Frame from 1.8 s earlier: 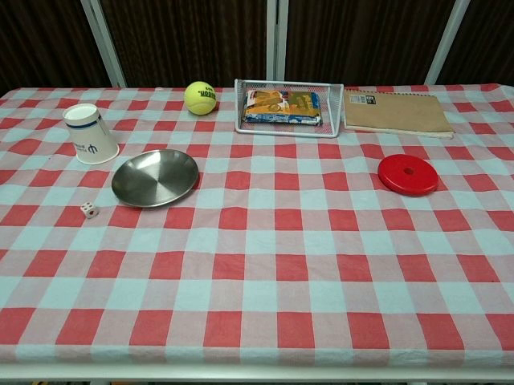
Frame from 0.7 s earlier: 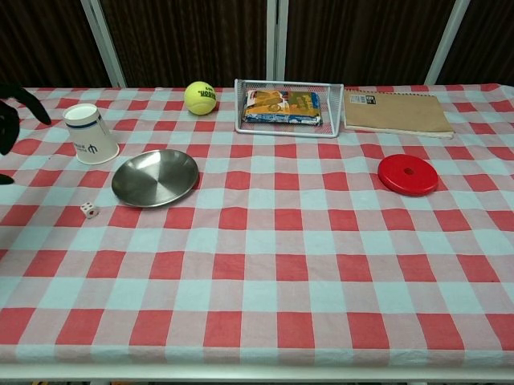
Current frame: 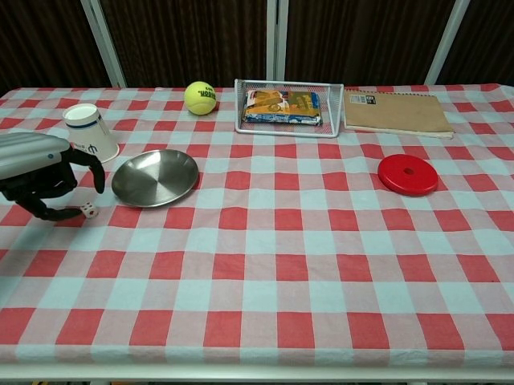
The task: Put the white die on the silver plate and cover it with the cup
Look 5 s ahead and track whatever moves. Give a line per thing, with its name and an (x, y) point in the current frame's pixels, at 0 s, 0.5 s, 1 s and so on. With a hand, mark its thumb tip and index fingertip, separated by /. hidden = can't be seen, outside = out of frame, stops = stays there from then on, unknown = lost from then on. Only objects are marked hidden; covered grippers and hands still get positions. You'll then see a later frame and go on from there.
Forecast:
white die: (89, 210) (89, 210) (88, 208) (111, 171) (149, 172) (154, 176) (154, 176) (154, 176) (154, 176) (154, 176) hidden
white paper cup: (90, 135) (90, 135) (90, 135) (90, 135) (90, 135) (90, 135) (90, 135) (90, 135) (87, 136) (114, 131) (146, 145)
robot hand: (80, 212)/(100, 191) (84, 214)/(103, 198) (86, 214)/(96, 202) (109, 177)/(117, 166) (146, 173)/(156, 160) (130, 144)/(142, 108) (63, 111)/(59, 78) (88, 126)/(84, 96) (95, 129)/(89, 105) (121, 122)/(117, 97) (155, 141)/(155, 114)

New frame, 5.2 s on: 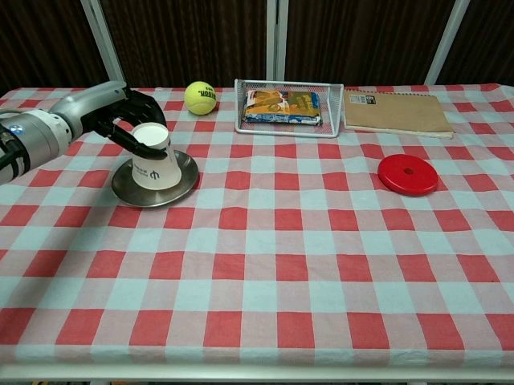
robot hand: (165, 155)/(165, 129) (167, 154)/(167, 129) (167, 155)/(166, 130) (166, 160)/(164, 132) (170, 163)/(169, 136) (161, 156)/(159, 130) (158, 152)/(156, 126) (166, 161)/(164, 134) (159, 157)/(156, 131) stops

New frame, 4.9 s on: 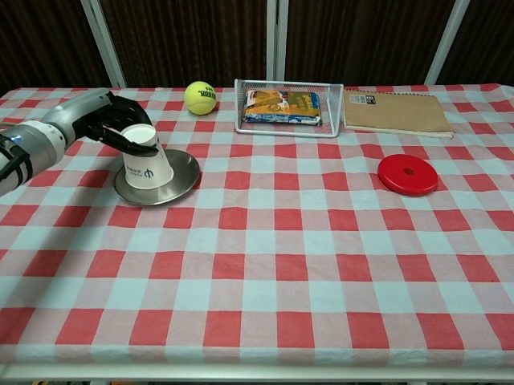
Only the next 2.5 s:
white paper cup: (146, 157) (157, 170) (157, 172) (148, 159) (120, 144) (101, 134)
silver plate: (157, 177) (164, 186) (159, 180) stops
robot hand: (157, 152)/(152, 128) (166, 166)/(164, 140) (168, 169)/(165, 142) (158, 153)/(153, 128) (130, 137)/(124, 112) (110, 126)/(104, 100)

